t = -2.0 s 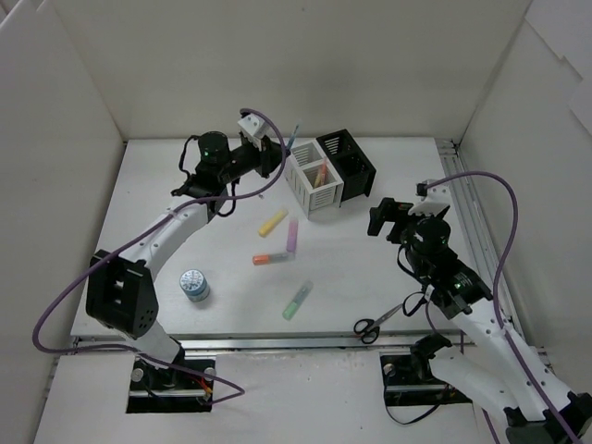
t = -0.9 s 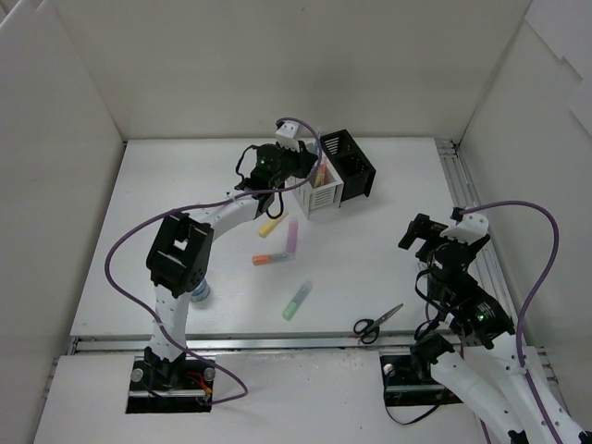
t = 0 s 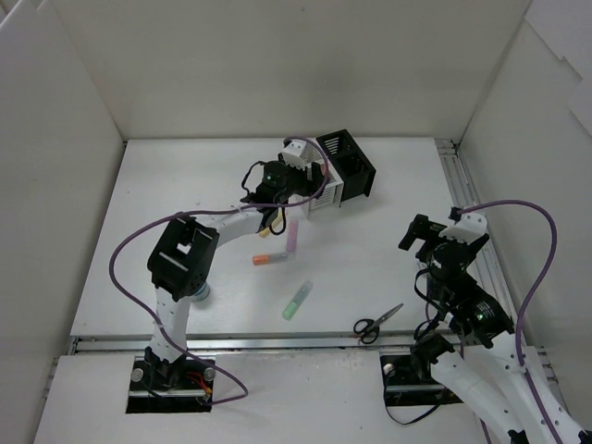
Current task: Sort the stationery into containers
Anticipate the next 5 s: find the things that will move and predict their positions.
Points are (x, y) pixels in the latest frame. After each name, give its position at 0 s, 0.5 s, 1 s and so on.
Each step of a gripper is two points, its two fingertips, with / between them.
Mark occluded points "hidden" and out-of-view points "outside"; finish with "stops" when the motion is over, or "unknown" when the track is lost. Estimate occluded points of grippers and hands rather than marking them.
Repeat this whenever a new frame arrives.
orange highlighter: (273, 258) (273, 258) (272, 258) (272, 250) (276, 213) (280, 176) (287, 141) (296, 140) (303, 157) hidden (309, 154)
robot's left gripper: (310, 171)/(328, 177) (282, 160)/(311, 170) (200, 238)/(233, 234) (175, 255)/(209, 244) (175, 255)/(208, 243) (173, 254)/(206, 242) (179, 249)/(213, 240) (185, 244)/(218, 235) (188, 247)/(221, 239) (180, 253)/(214, 244) (184, 256)/(218, 249)
robot's right gripper: (410, 223)/(447, 233) (357, 239)/(390, 229) (278, 262)/(293, 236) (265, 270)/(272, 247) (265, 266)/(266, 262) (266, 200)/(269, 196) (284, 129)/(288, 126) (296, 140)/(300, 139) (285, 155)/(309, 140) (298, 220)/(289, 189) (300, 244)/(283, 220)

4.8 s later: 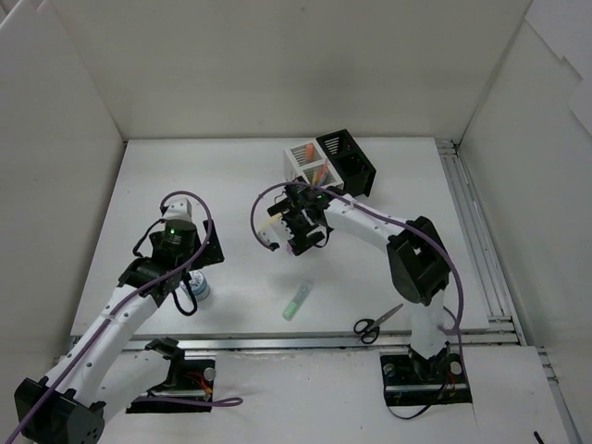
purple highlighter: (292, 235) hidden hidden hidden hidden hidden (298, 141) (299, 144) hidden hidden (298, 156)
robot's left gripper: (183, 256)/(217, 248) (186, 255)/(219, 248) (187, 253)/(221, 248) (182, 252)/(215, 246) (171, 250)/(205, 240) (172, 249)/(206, 240) (180, 248)/(214, 241) (193, 239)/(227, 238) (209, 231)/(240, 234) (228, 221)/(257, 228) (249, 218)/(274, 227)
robot's right gripper: (304, 238)/(288, 212) (293, 247)/(277, 226) (288, 243)/(275, 230) (284, 240)/(277, 236) (282, 246)/(278, 243) (269, 221)/(267, 215) (291, 137)/(294, 133) (289, 141)/(293, 138) (296, 140)/(303, 134) (294, 151)/(319, 135) (328, 163)/(360, 154)

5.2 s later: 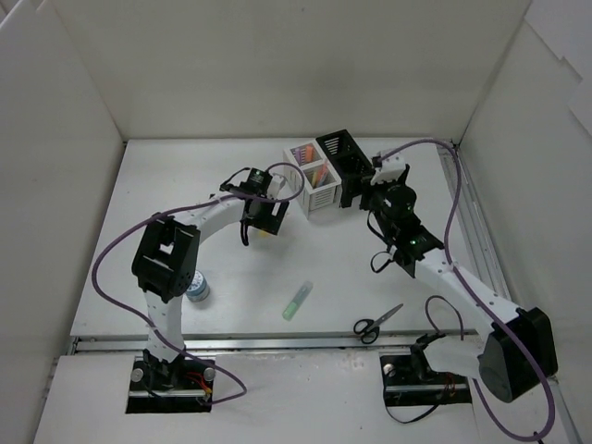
yellow highlighter: (273, 223) (275, 221) (271, 223) (275, 227) hidden hidden hidden hidden (303, 130) hidden hidden
robot's left gripper: (254, 223)/(276, 231) (262, 231)/(270, 234) (264, 232)/(268, 234) (269, 240)/(273, 241) (275, 263)/(279, 264) (277, 263)/(281, 264) (259, 250)/(282, 255) (217, 222)/(244, 225) (212, 242)/(240, 242) (215, 242)/(243, 243) (228, 249)/(256, 253)
robot's right gripper: (343, 180)/(376, 175) (371, 188)/(406, 187) (348, 213)/(378, 195) (296, 253)/(300, 218) (285, 263)/(281, 229) (279, 258)/(277, 243) (281, 257)/(280, 253) (302, 185)/(304, 182) (297, 132)/(300, 130) (293, 143)/(298, 140) (294, 152)/(321, 139)

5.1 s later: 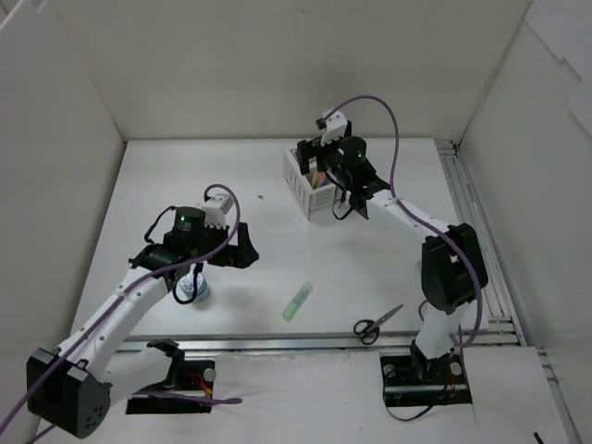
green highlighter: (298, 300) (298, 300) (298, 300) (292, 293) (281, 254) (281, 256) hidden hidden hidden hidden hidden
robot's left gripper: (231, 251)/(259, 255) (276, 275)/(301, 288) (295, 285)/(313, 297) (299, 286)/(303, 288) (287, 236)/(291, 236) (294, 255)/(297, 255) (297, 261)/(300, 262) (291, 260)/(309, 263) (260, 210)/(283, 211) (180, 241)/(212, 231) (175, 256)/(206, 242)
robot's right gripper: (295, 151)/(323, 138) (338, 195)/(371, 191) (386, 211)/(420, 220) (366, 221)/(400, 216) (305, 281)/(314, 246) (284, 291)/(279, 256) (279, 285)/(275, 270) (276, 275)/(275, 271) (289, 251)/(289, 247) (311, 143)/(314, 140) (293, 138)/(296, 136)

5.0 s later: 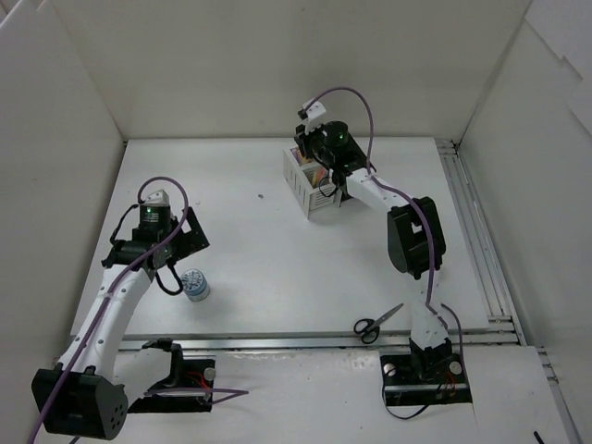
blue jar with patterned lid: (194, 285) (194, 285) (194, 285) (201, 284) (242, 245) (311, 168) (344, 148) (351, 151) (354, 161) stops
robot's left gripper: (175, 256)/(205, 242) (177, 268)/(206, 253) (179, 286)/(209, 271) (193, 288)/(210, 281) (226, 243)/(246, 242) (303, 156)/(320, 164) (339, 145)/(354, 151) (342, 149)/(358, 154) (345, 160)/(361, 167) (337, 160)/(362, 170) (341, 140)/(368, 153)
robot's right gripper: (293, 137)/(297, 135) (287, 150)/(306, 141) (292, 142)/(321, 126) (345, 186)/(379, 180) (382, 199)/(418, 203) (417, 207)/(453, 222) (416, 209)/(451, 223) (414, 215)/(449, 228) (413, 215)/(448, 228) (412, 216)/(446, 229) (389, 209)/(425, 210)

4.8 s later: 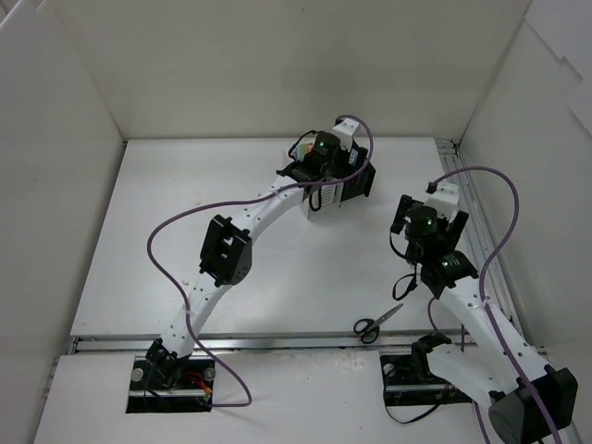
blue jar with patterned lid: (352, 158) (349, 161) hidden hidden hidden (353, 170) stops
robot's left gripper: (338, 158)/(364, 169) (307, 114)/(339, 128) (202, 216)/(236, 215) (184, 220)/(219, 215) (187, 221)/(221, 216) (188, 221)/(222, 217) (186, 222)/(221, 218) (183, 226)/(217, 221) (183, 229)/(218, 224) stops
robot's right gripper: (406, 216)/(441, 227) (364, 197)/(395, 183) (335, 170)/(361, 152) (339, 164)/(356, 155) (342, 157)/(359, 153) (346, 162)/(366, 160) (347, 157)/(372, 155) (348, 155)/(375, 153) (341, 164)/(367, 161) (403, 202)/(432, 214) (418, 257)/(447, 272)

